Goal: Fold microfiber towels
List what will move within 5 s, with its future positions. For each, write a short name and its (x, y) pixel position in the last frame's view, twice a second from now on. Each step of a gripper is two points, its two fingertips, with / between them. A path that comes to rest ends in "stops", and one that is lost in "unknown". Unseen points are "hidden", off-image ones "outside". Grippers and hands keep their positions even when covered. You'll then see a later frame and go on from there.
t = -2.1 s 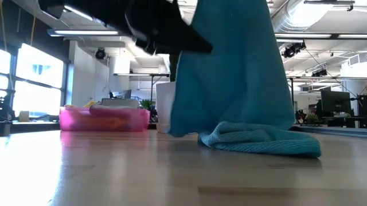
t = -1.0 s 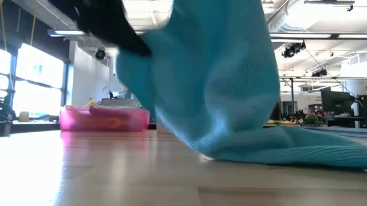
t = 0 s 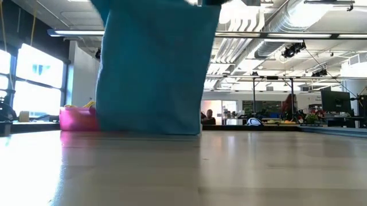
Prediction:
blue microfiber towel: (155, 66) (135, 106) (139, 114) (136, 124) (135, 129) (135, 133) (135, 134) (135, 134) (152, 137) (163, 137) (165, 138)
robot's left gripper: outside (9, 65)/(9, 65) (83, 73)/(83, 73) (101, 104)/(101, 104) (107, 110)/(107, 110) (105, 112)/(105, 116) (105, 101)/(100, 110) (92, 124)/(83, 129) (93, 135)/(87, 135) (94, 142)/(90, 142) (98, 139)/(95, 139)
robot's right gripper: (204, 10)/(204, 10) (237, 49)/(237, 49) (218, 96)/(218, 96) (208, 120)/(208, 120) (208, 120)/(210, 117) (210, 104)/(214, 103) (220, 97)/(225, 99) (236, 119)/(241, 120) (231, 122)/(237, 127) (220, 120)/(231, 130) (213, 126)/(223, 139)

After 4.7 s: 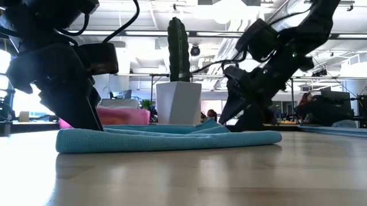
blue microfiber towel: (165, 137) (165, 138) (213, 134) (261, 130) (252, 128) (244, 125) (217, 131) (213, 129) (214, 133) stops
robot's left gripper: (97, 140)/(94, 140) (99, 139)/(95, 139) (101, 137)/(97, 134) (117, 99)/(108, 85) (115, 89)/(101, 72) (127, 89)/(116, 80) (130, 91)/(119, 86) (116, 87)/(101, 79) (137, 90)/(131, 86) (154, 99)/(155, 94) (158, 102)/(164, 96)
robot's right gripper: (219, 123)/(229, 134) (218, 127)/(226, 139) (235, 143)/(236, 143) (283, 125)/(283, 125) (279, 95)/(279, 95) (226, 111)/(226, 111) (195, 121)/(200, 120) (169, 74)/(176, 71) (207, 60)/(209, 56) (247, 68)/(249, 71) (272, 54)/(269, 61)

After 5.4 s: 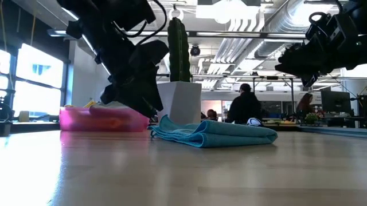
blue microfiber towel: (214, 133) (214, 133) (217, 133) (220, 133) (218, 131) (181, 121) (119, 103) (117, 101) (110, 100) (105, 101) (104, 100)
robot's left gripper: (150, 112)/(160, 106) (145, 115)/(158, 107) (151, 132)/(173, 118) (167, 138)/(186, 124) (177, 132)/(179, 131) (155, 104)/(155, 104) (124, 80)/(124, 80) (123, 79)/(123, 79) (105, 87)/(105, 87) (96, 90)/(96, 90) (95, 87)/(101, 89)
robot's right gripper: (277, 60)/(274, 67) (280, 72)/(277, 79) (280, 74)/(277, 80) (281, 77)/(278, 83) (281, 77)/(278, 83) stops

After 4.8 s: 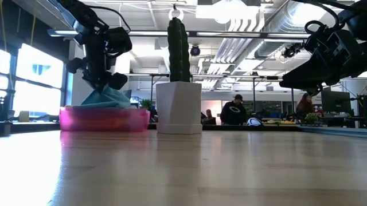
robot's left gripper: (96, 89)/(97, 90) (112, 76)/(122, 78) (119, 59)/(130, 63) (118, 92)/(129, 94) (105, 89)/(116, 93) (119, 97)/(130, 100) (101, 92)/(111, 97) (131, 86)/(141, 85) (152, 67)/(160, 58) (166, 28)/(172, 5) (165, 31)/(172, 8)
robot's right gripper: (282, 80)/(279, 86) (282, 80)/(279, 86) (282, 80)/(279, 86) (282, 80)/(279, 86) (282, 80)/(279, 86) (282, 80)/(279, 86) (282, 80)/(279, 86) (282, 80)/(279, 86) (282, 80)/(279, 86) (280, 76)/(279, 84) (276, 64)/(276, 75)

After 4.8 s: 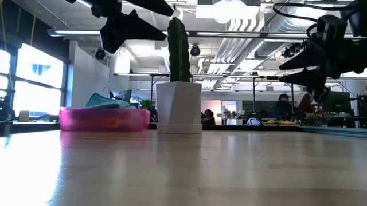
green microfiber towel: hidden hidden hidden hidden hidden hidden (295, 130) (266, 130) (247, 130) stops
robot's left gripper: (165, 31)/(172, 8) (165, 31)/(171, 9) (165, 31)/(171, 11) (165, 31)/(171, 12) (165, 32)/(171, 11) (165, 32)/(170, 13) (163, 35)/(169, 16) (161, 39)/(166, 21) (158, 43)/(163, 27) (156, 46)/(161, 31) (153, 50)/(157, 36)
robot's right gripper: (279, 70)/(278, 80) (277, 54)/(276, 66) (344, 58)/(346, 73) outside outside outside outside (269, 74)/(262, 78) (227, 83)/(224, 86) (207, 113)/(206, 111) (214, 106)/(214, 106)

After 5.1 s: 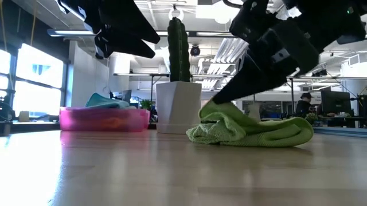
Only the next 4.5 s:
green microfiber towel: (247, 128) (240, 103) (230, 99) (220, 96) (210, 93) (201, 92) (192, 92) (195, 83) (173, 54) (176, 62)
robot's left gripper: (153, 50)/(157, 36) (168, 30)/(174, 17) (189, 43)/(201, 36) (192, 30)/(204, 28) (190, 36)/(202, 35) (149, 81)/(161, 86) (148, 107)/(156, 109) (158, 59)/(158, 58) outside (148, 7)/(148, 7)
robot's right gripper: (214, 101)/(214, 102) (218, 36)/(218, 36) (211, 15)/(211, 15) (207, 21)/(207, 21) (207, 22)/(207, 22) (207, 21)/(207, 21) (205, 17)/(205, 17) (212, 7)/(212, 7) outside (226, 19)/(226, 19)

